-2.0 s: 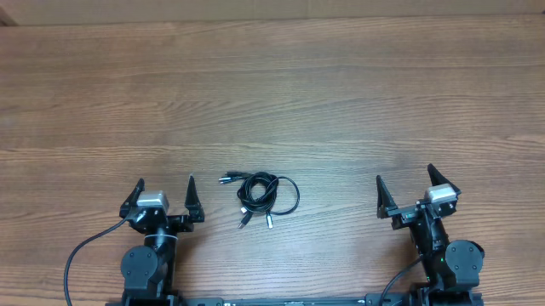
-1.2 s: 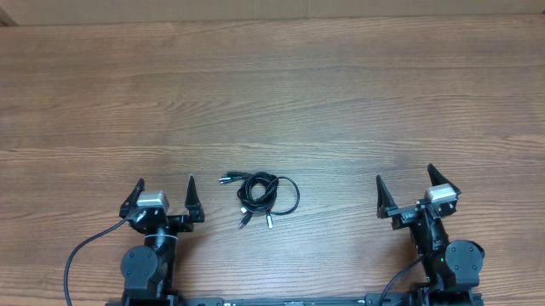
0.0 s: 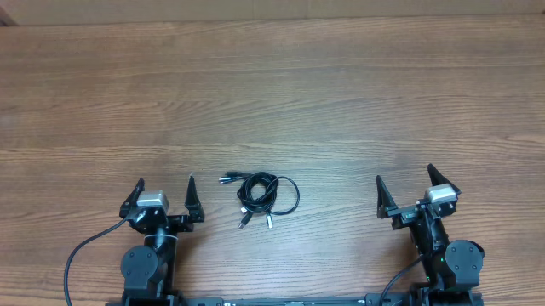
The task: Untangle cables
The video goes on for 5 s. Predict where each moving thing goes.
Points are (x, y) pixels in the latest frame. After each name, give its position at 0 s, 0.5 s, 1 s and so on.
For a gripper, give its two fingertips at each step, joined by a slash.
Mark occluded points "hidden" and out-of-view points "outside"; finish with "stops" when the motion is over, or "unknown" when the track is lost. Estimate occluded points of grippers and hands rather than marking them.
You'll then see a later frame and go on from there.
tangled black cable bundle: (261, 194) (261, 194) (261, 194) (261, 194) (261, 194) (261, 194) (261, 194) (261, 194) (261, 194) (263, 195) (274, 183)
robot's left gripper: (146, 180)/(191, 178) (146, 180)/(191, 178) (150, 179)/(195, 179) (164, 181)/(207, 186) (160, 182)/(206, 189) (161, 166)/(207, 171) (180, 163)/(225, 171) (213, 170)/(255, 178) (222, 176)/(262, 183) (228, 185)/(266, 193) (241, 164)/(278, 171)

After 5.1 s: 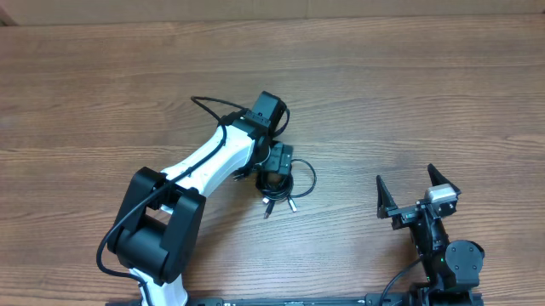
tangled black cable bundle: (277, 180) (277, 181) (278, 181) (278, 181) (278, 181) (277, 181) (276, 173) (276, 164) (282, 171) (300, 179) (319, 188)
robot's left gripper: (246, 159)/(283, 165) (246, 165)/(283, 171) (238, 171)/(277, 176) (237, 181)/(276, 179) (238, 187)/(274, 182) (250, 182)/(268, 179) (260, 174)/(262, 174) (260, 152)/(262, 153) (260, 159)/(261, 160) (281, 162)/(282, 164) (310, 175)/(311, 177)
robot's right gripper: (381, 176)/(427, 166) (381, 176)/(427, 166) (381, 176)/(427, 166) (381, 176)/(427, 166) (381, 176)/(427, 166) (381, 176)/(427, 166) (381, 176)/(427, 166) (381, 176)/(427, 166) (381, 174)/(425, 163) (387, 198)/(432, 179) (362, 215)/(395, 177)

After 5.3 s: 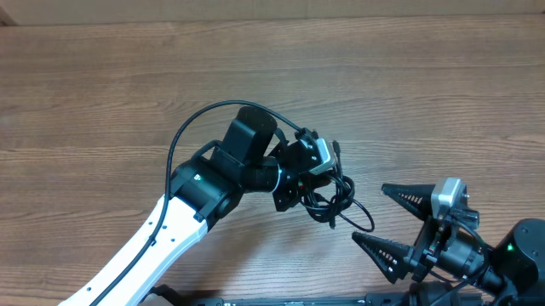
tangled black cable bundle: (330, 193) (342, 186) (343, 186) (335, 184) (325, 182) (315, 174) (323, 183) (335, 197) (341, 200) (339, 197) (334, 195)
robot's left gripper: (328, 180)/(328, 182) (339, 171)/(339, 173) (342, 174)/(343, 176) (333, 179)/(333, 181) (317, 179)/(318, 180) (296, 161)/(297, 162) (312, 188)/(312, 189) (332, 189)/(332, 191) (339, 187)/(339, 188) (340, 185)/(339, 187) (328, 177)/(328, 178)
robot's right gripper: (356, 231)/(382, 187) (361, 224)/(380, 196) (371, 210)/(371, 210) (378, 191)/(378, 191) (392, 176)/(392, 176) (415, 170)/(416, 171) (366, 207)/(402, 182) (360, 226)/(385, 195) (364, 224)/(372, 209) (368, 216)/(368, 216) (371, 204)/(371, 204)

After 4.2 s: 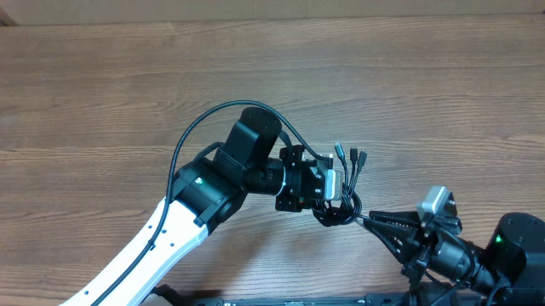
tangled black cable bundle: (341, 199) (337, 196) (332, 193) (328, 190) (326, 180) (336, 169) (360, 156) (373, 149) (381, 158) (386, 162) (388, 165)
robot's left gripper: (340, 186)/(340, 187) (337, 180)/(337, 182) (321, 177)/(321, 179) (316, 180)/(317, 181) (310, 168)/(311, 169) (328, 158)/(329, 159) (344, 143)/(345, 144) (357, 141)/(358, 142) (365, 150)/(367, 151) (372, 157)/(373, 158) (374, 160)/(375, 161)
robot's right gripper: (367, 218)/(369, 215) (369, 209)/(369, 209) (372, 200)/(372, 200) (395, 180)/(395, 180) (414, 171)/(435, 179) (409, 169)/(440, 180) (397, 175)/(420, 174) (392, 177)/(416, 174) (394, 177)/(410, 174) (402, 175)/(407, 175) (409, 178)/(410, 178)

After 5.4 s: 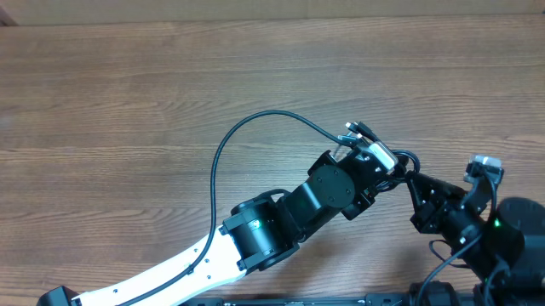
tangled black cable bundle: (385, 162) (382, 162) (381, 165) (380, 166) (373, 157) (362, 144) (370, 148) (377, 151) (374, 150) (366, 147) (353, 144)
robot's left gripper: (374, 160)/(375, 161) (374, 162)/(375, 163) (374, 168)/(375, 169) (369, 166)/(369, 167) (357, 157)/(358, 157) (344, 146)/(345, 146) (354, 151)/(354, 151) (363, 158)/(364, 158) (364, 157)/(365, 157) (344, 153)/(344, 154) (327, 141)/(328, 142)
robot's right gripper: (412, 175)/(412, 175) (411, 172)/(411, 172) (413, 177)/(413, 177) (415, 181)/(415, 181) (407, 166)/(426, 181) (384, 155)/(409, 168) (385, 157)/(399, 168) (388, 163)/(393, 166) (391, 164)/(391, 164) (381, 160)/(381, 160) (373, 160)/(373, 160)

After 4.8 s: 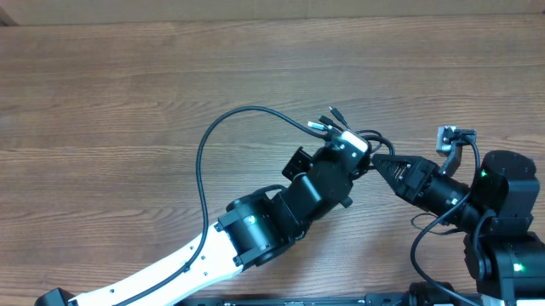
tangled black cable bundle: (359, 145) (345, 142) (344, 140) (335, 127) (330, 118) (342, 127) (358, 145) stops
robot's left gripper: (334, 147)/(334, 147) (319, 134)/(319, 134) (318, 130)/(318, 130) (303, 116)/(304, 116) (300, 109)/(300, 109) (317, 119)/(317, 120) (344, 138)/(344, 138) (342, 142)/(342, 142) (345, 145)/(345, 145) (344, 143)/(344, 143) (333, 135)/(333, 135)
robot's right gripper: (376, 159)/(376, 159) (369, 161)/(370, 161) (373, 166)/(373, 166) (367, 170)/(367, 170) (359, 171)/(377, 176) (355, 168)/(372, 171) (355, 167)/(371, 170) (359, 166)/(371, 170) (368, 168)/(370, 169) (369, 168)/(369, 168) (354, 173)/(354, 173)

